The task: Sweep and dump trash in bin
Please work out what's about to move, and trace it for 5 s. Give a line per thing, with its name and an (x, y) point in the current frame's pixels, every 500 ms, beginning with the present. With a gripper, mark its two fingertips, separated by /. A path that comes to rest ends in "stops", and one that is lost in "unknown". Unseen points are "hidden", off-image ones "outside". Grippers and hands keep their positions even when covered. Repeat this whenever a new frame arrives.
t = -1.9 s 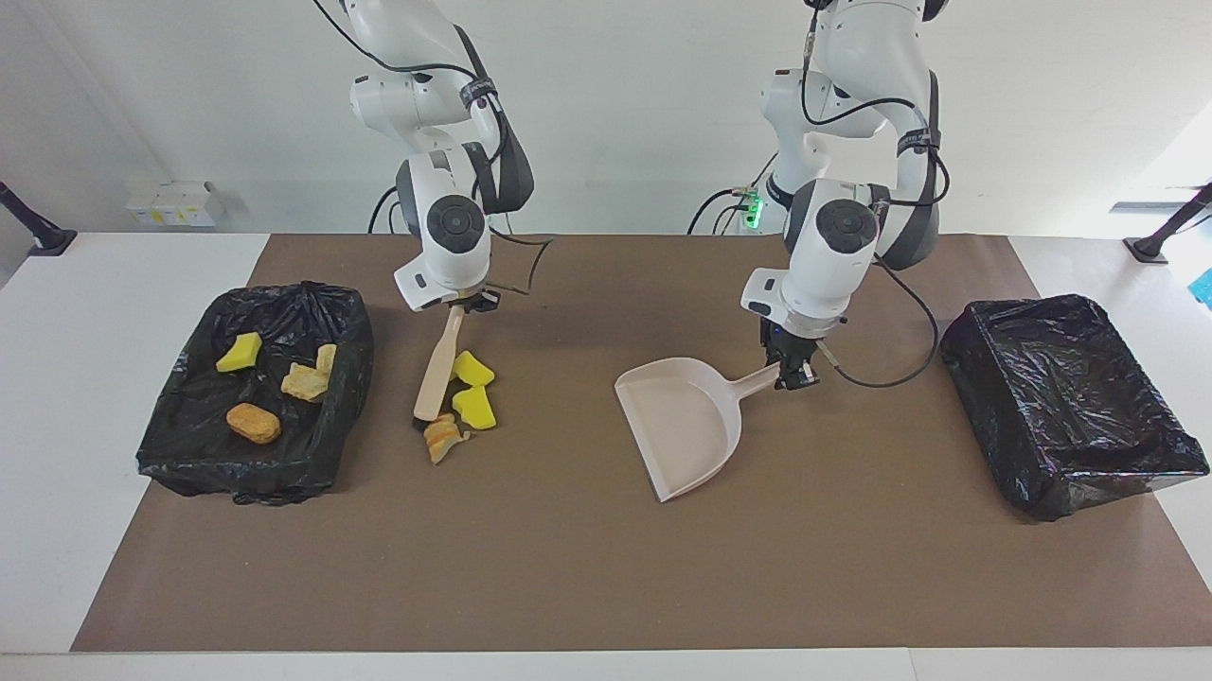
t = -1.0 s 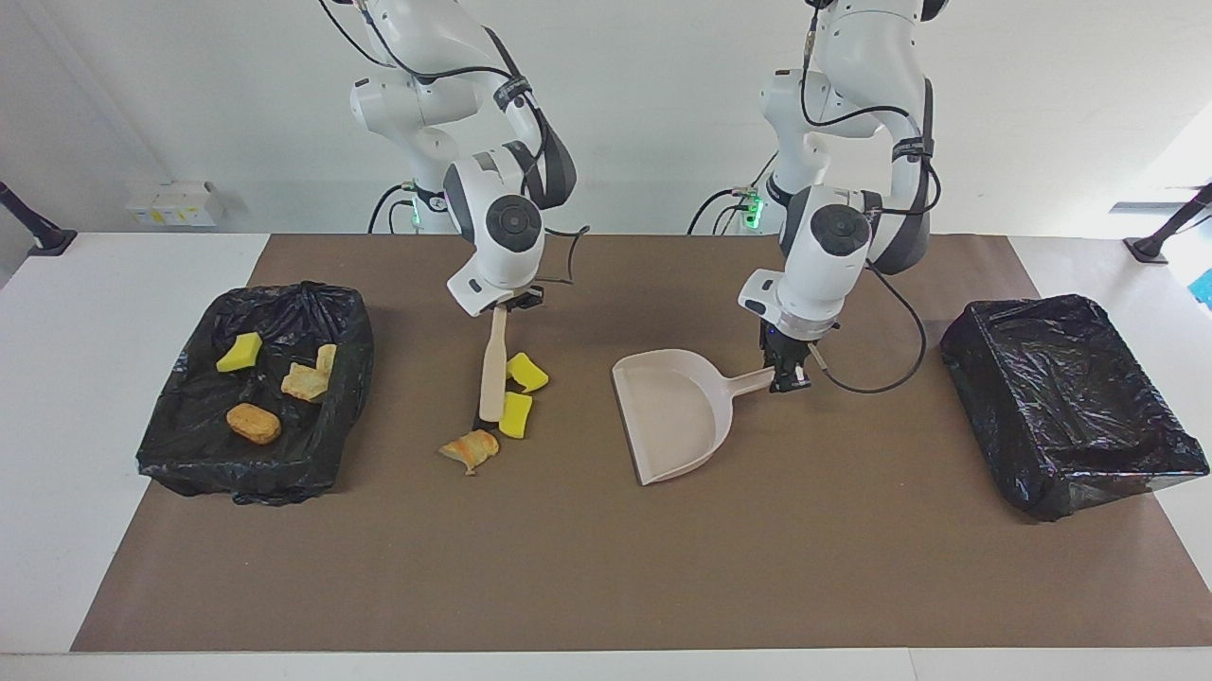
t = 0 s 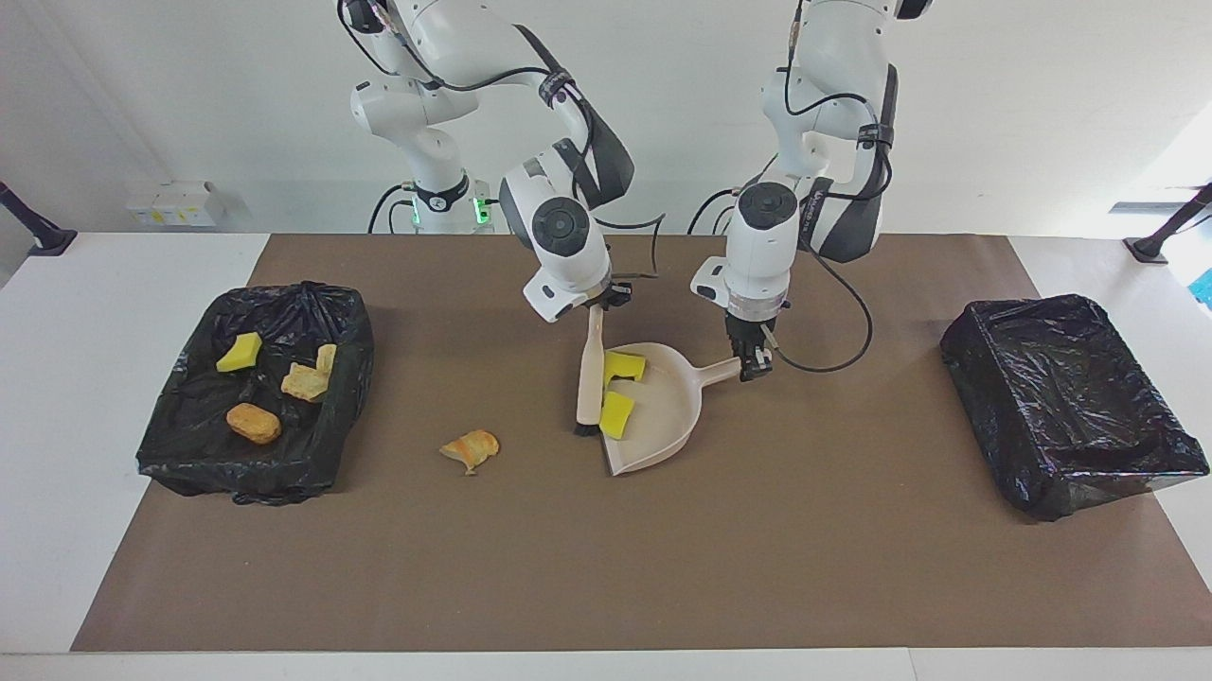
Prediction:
beige hand brush: (591, 369) (603, 369) (597, 356) (614, 360) (612, 360) (608, 343) (598, 321) (572, 308) (531, 308) (413, 382) (427, 425)
yellow sponge piece: (625, 365) (638, 367) (628, 373) (643, 379) (648, 382) (649, 382) (650, 383) (650, 385) (651, 386) (651, 383) (645, 368)
yellow sponge piece: (615, 412) (632, 418) (636, 420) (639, 426) (633, 419) (626, 404) (617, 397) (612, 394) (614, 395) (615, 392) (608, 379)
robot's right gripper: (591, 306)/(604, 307) (598, 300)/(612, 300) (590, 290)/(605, 290) (610, 295)/(625, 296) (604, 291)/(618, 292) (600, 270)/(613, 270) (585, 244)/(599, 244) (574, 227)/(588, 228) (478, 256)/(492, 260) (401, 302)/(416, 305) (408, 355)/(424, 356)

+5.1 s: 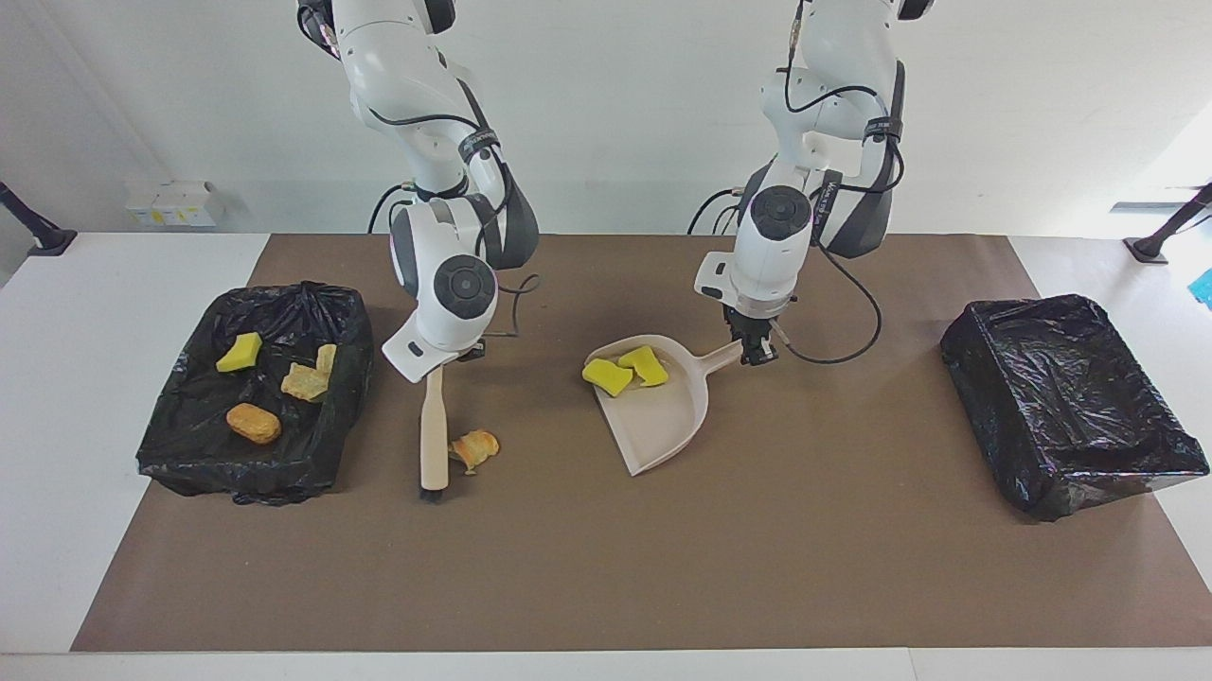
beige hand brush: (434, 431) (491, 422) (576, 409) (587, 414) (566, 409) (544, 405) (552, 360) (615, 290) stops
beige dustpan: (653, 399) (650, 399) (638, 403) (633, 412) (638, 414) (643, 414) (679, 416) (779, 402) (869, 372) (948, 337) (1031, 314)
yellow sponge piece: (644, 365) (640, 365) (635, 371) (642, 384) (649, 385) (655, 386) (691, 388) (788, 371) (876, 350) (952, 322) (1037, 299)
yellow sponge piece: (606, 376) (604, 375) (605, 371) (614, 375) (619, 376) (624, 376) (658, 378) (751, 358) (840, 331) (915, 299) (996, 279)
golden bread piece: (473, 448) (520, 430) (599, 401) (610, 409) (614, 411) (619, 412) (653, 416) (747, 402) (835, 374) (910, 339) (992, 319)
robot's left gripper: (736, 348)/(745, 363) (732, 347)/(741, 362) (723, 356)/(731, 371) (717, 370)/(726, 384) (723, 373)/(731, 387) (748, 374)/(756, 389) (794, 369)/(803, 385) (875, 356)/(886, 374) (992, 333)/(1002, 351) (1084, 303)/(1092, 320) (1184, 278)/(1194, 295)
robot's right gripper: (419, 358)/(434, 359) (496, 352)/(510, 352) (563, 343)/(577, 342) (581, 346)/(595, 345) (569, 340)/(584, 339) (519, 314)/(535, 314) (593, 255)/(607, 256) (609, 229)/(622, 230) (613, 247)/(626, 247) (610, 247)/(626, 248) (589, 252)/(635, 255)

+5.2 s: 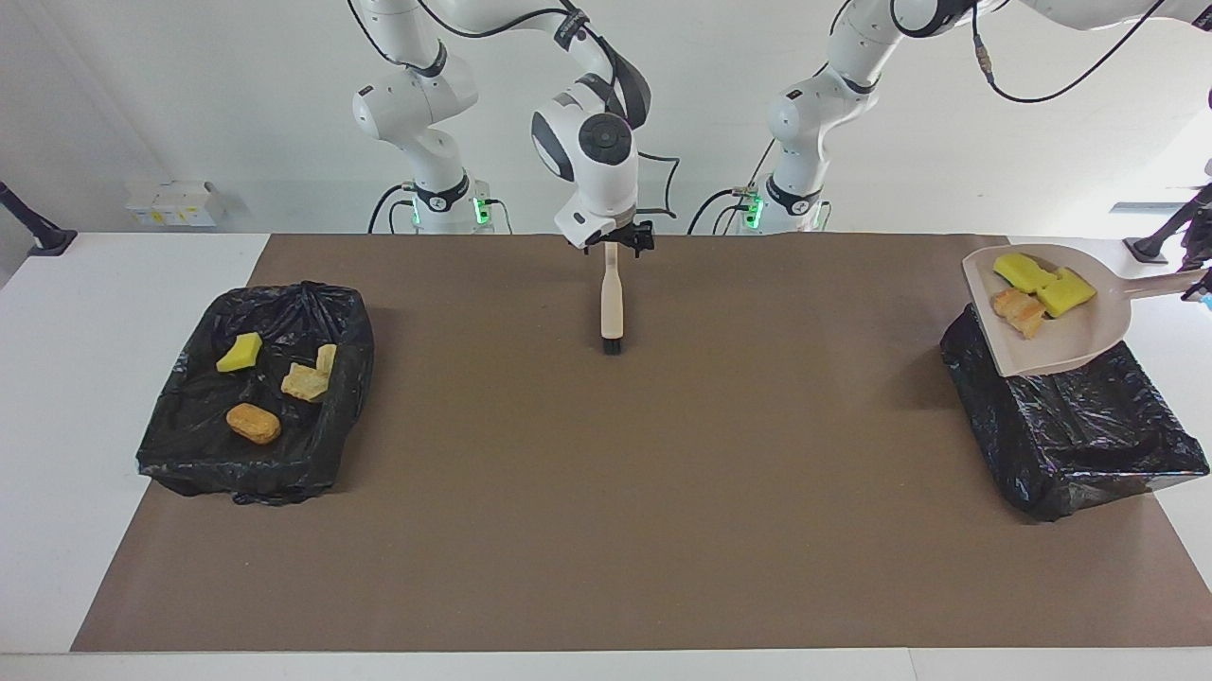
beige dustpan: (1059, 306) (1112, 335) (1131, 337) (1174, 307) (1136, 314) (1036, 345) (940, 388) (886, 416) (853, 442) (680, 482) (623, 479)
yellow sponge piece: (1064, 291) (1105, 321) (1061, 367) (1079, 376) stops
yellow sponge piece: (1023, 272) (1059, 307) (1031, 343) (1049, 346) (1049, 346) hidden (1049, 346) stops
golden bread piece: (1019, 312) (1056, 347) (1017, 371) (1015, 373) (1015, 373) hidden (1015, 373) stops
robot's left gripper: (1209, 280)/outside outside outside outside outside (1138, 263)/(1155, 280) (1021, 297)/(1041, 311) (918, 323)/(940, 333) (807, 361)/(829, 366) (698, 381)/(718, 386) (631, 383)/(650, 386)
robot's right gripper: (569, 262)/(619, 266) (460, 317)/(518, 317) (356, 291)/(422, 289) (275, 266)/(342, 264) stops

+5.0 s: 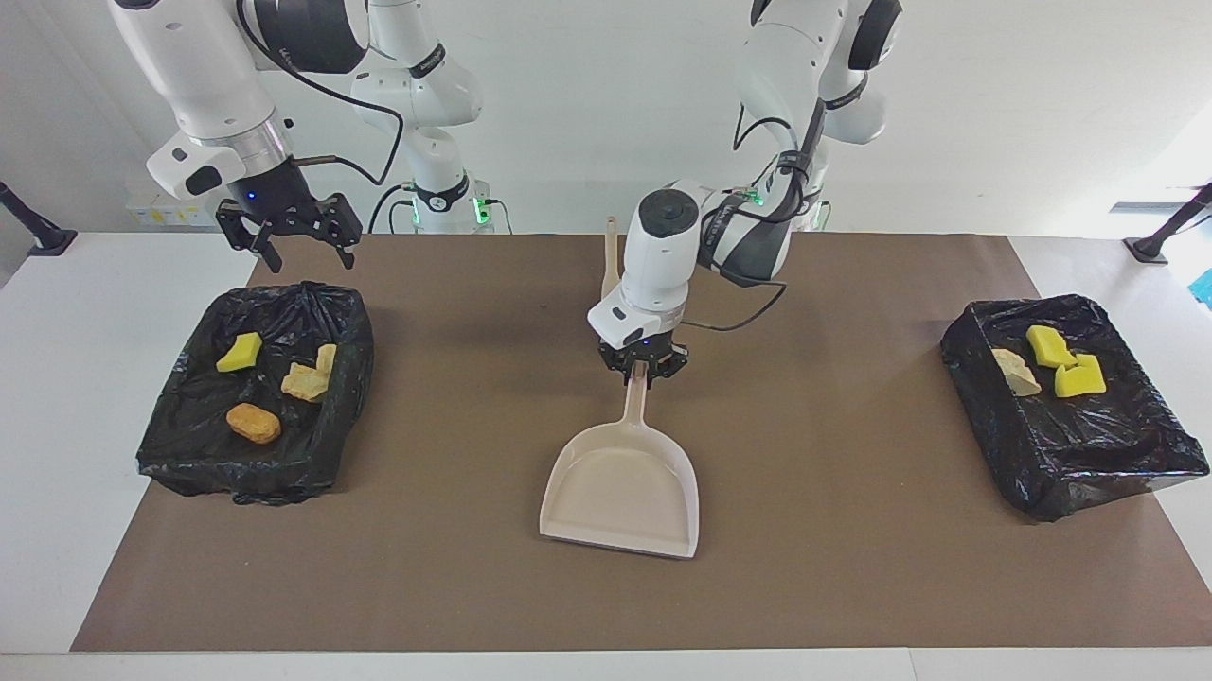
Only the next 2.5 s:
robot's left gripper: (629, 384)/(648, 387) (603, 396)/(633, 396) (658, 399)/(714, 393) (786, 411)/(844, 406) (894, 351)/(958, 354) (914, 274)/(980, 280)

